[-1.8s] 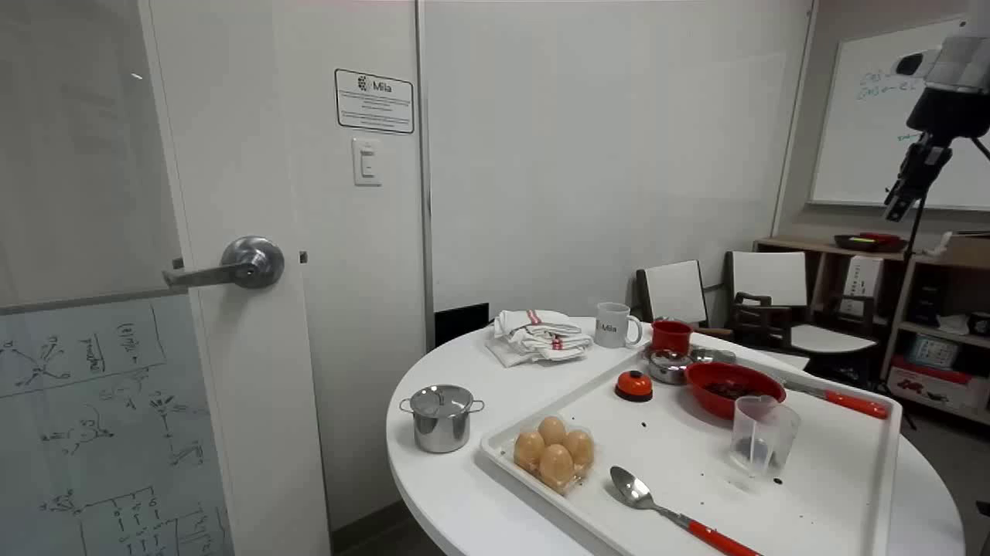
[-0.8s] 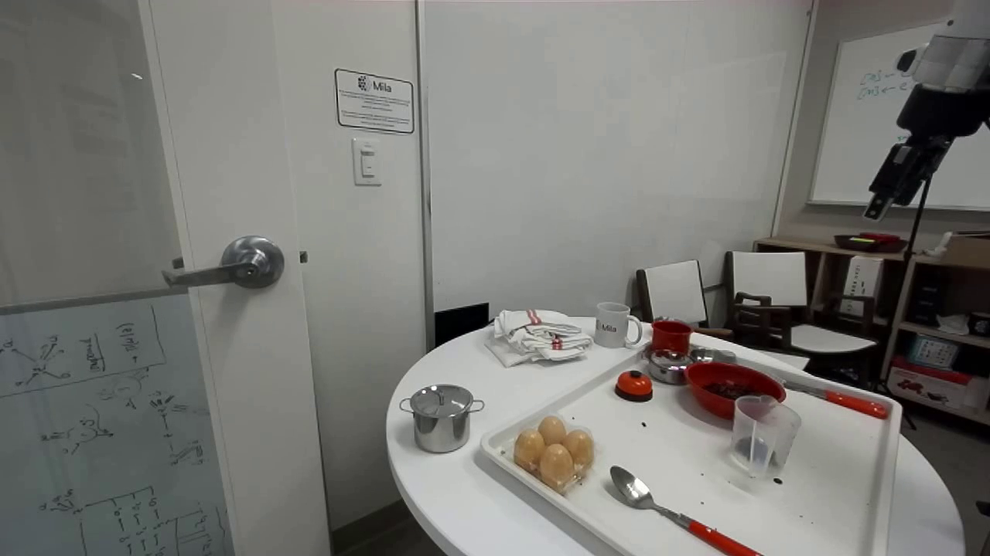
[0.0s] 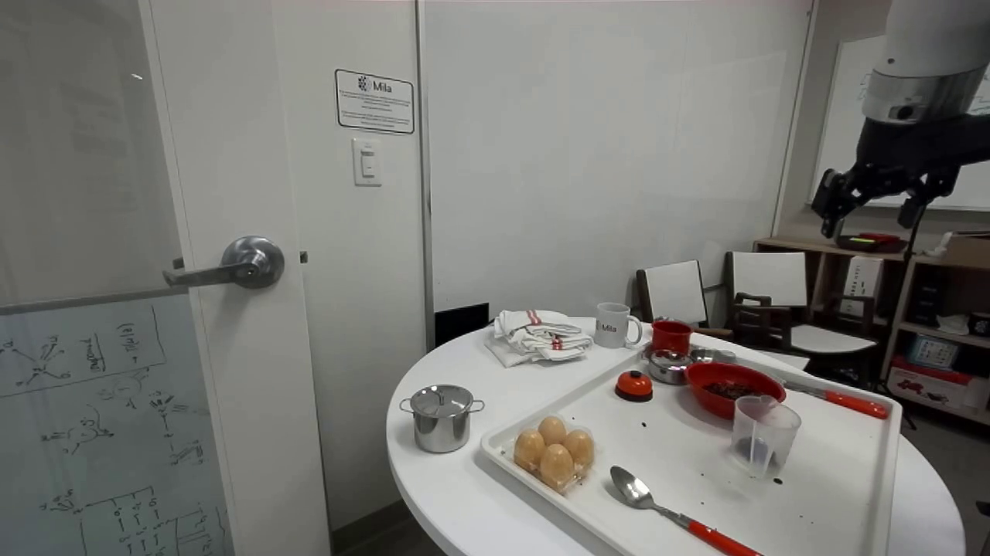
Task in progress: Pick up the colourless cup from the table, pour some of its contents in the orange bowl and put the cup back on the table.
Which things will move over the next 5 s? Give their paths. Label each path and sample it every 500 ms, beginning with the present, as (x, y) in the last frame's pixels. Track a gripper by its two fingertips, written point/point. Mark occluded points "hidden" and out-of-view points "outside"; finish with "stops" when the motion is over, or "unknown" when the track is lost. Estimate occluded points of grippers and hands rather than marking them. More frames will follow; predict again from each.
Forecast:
gripper: (902, 226)/(832, 238) (914, 230)/(836, 242) (968, 242)/(874, 255) (947, 281)/(850, 285) (876, 325)/(789, 322) (837, 360)/(755, 356) (827, 384)/(745, 382) (815, 396)/(737, 397) (822, 406)/(742, 402) (810, 411)/(735, 403) (799, 430)/(726, 423)

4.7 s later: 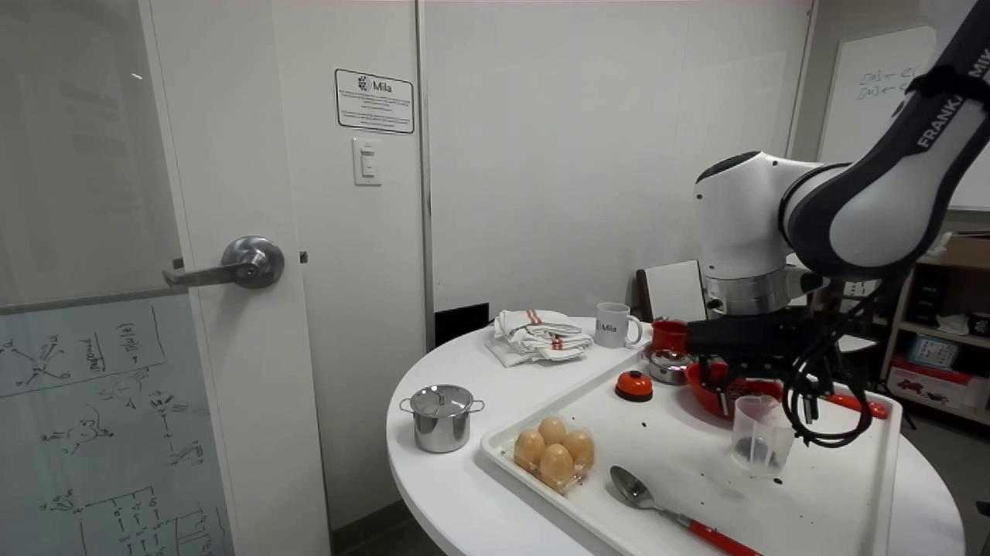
clear plastic cup: (763, 434) (753, 430) (743, 424) (736, 406) (731, 385) (736, 369) (741, 383) (744, 373) (749, 363) (757, 373) (755, 365)
gripper: (808, 420)/(733, 412) (784, 440)/(724, 435) (754, 448)/(733, 446) (752, 443)/(732, 442) (745, 390)/(725, 389) (752, 376)/(732, 376) (769, 384)/(748, 384) (758, 359)/(738, 356) (763, 339)/(745, 333) (779, 351)/(758, 345) (776, 335)/(755, 332)

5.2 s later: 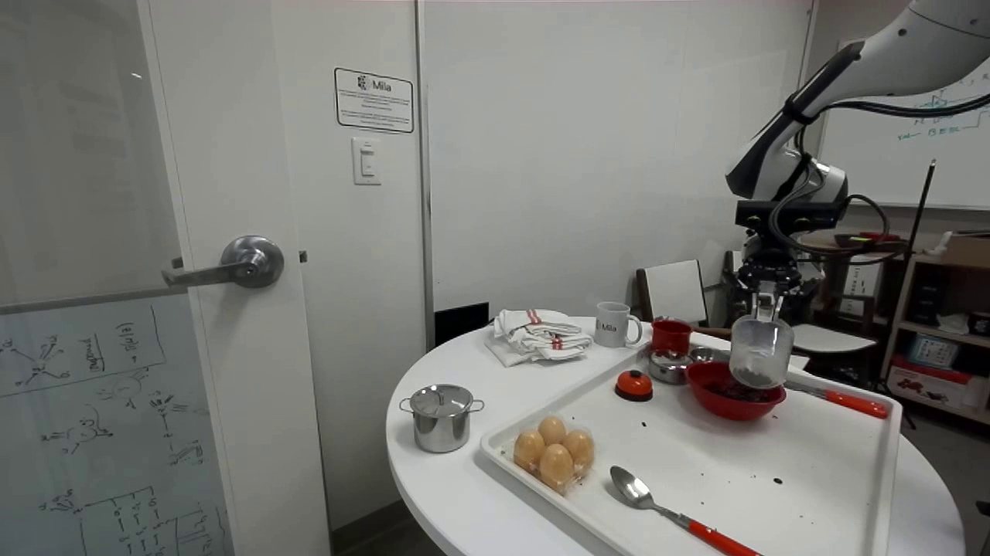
clear plastic cup: (760, 351) (763, 336) (766, 321) (746, 330) (742, 310) (739, 298) (737, 286) (741, 278) (743, 273) (745, 266) (747, 259)
gripper: (779, 319)/(759, 317) (792, 281)/(773, 277) (788, 286)/(768, 282) (761, 294)/(742, 293) (756, 272)/(738, 272) (753, 254)/(737, 254) (747, 247)/(731, 248) (752, 239)/(736, 240) (753, 234)/(737, 235) (752, 232)/(735, 233) (761, 223)/(744, 224)

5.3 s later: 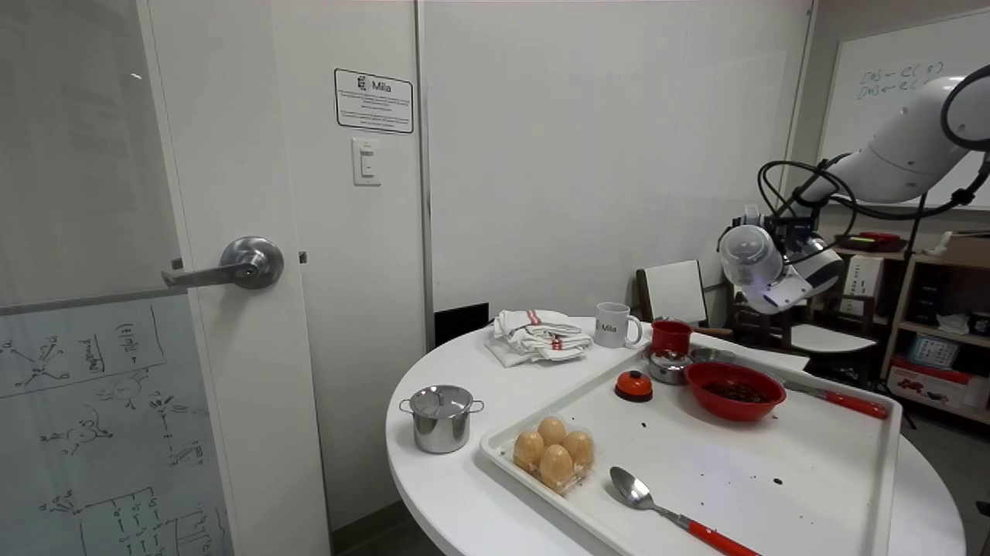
clear plastic cup: (749, 255) (741, 265) (729, 289) (724, 315) (725, 375) (731, 415) (726, 407) (725, 387) (749, 379) (764, 396) (767, 422)
gripper: (764, 219)/(747, 220) (759, 222)/(742, 224) (739, 248)/(721, 249) (737, 266)/(717, 266) (740, 346)/(718, 345) (751, 420)/(730, 417) (750, 444)/(730, 440) (735, 407)/(718, 402) (768, 398)/(750, 394) (786, 416)/(766, 414) (799, 447)/(776, 444)

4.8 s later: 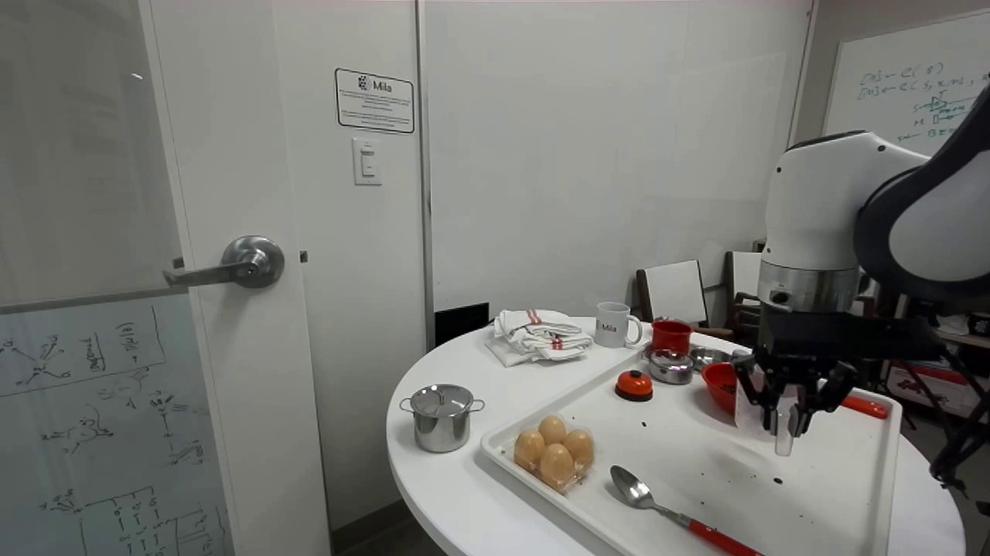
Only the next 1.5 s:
clear plastic cup: (767, 412) (767, 436) (752, 445) (749, 442)
gripper: (794, 433)/(772, 431) (797, 455)/(774, 452) (773, 467)/(752, 463) (782, 478)/(726, 465)

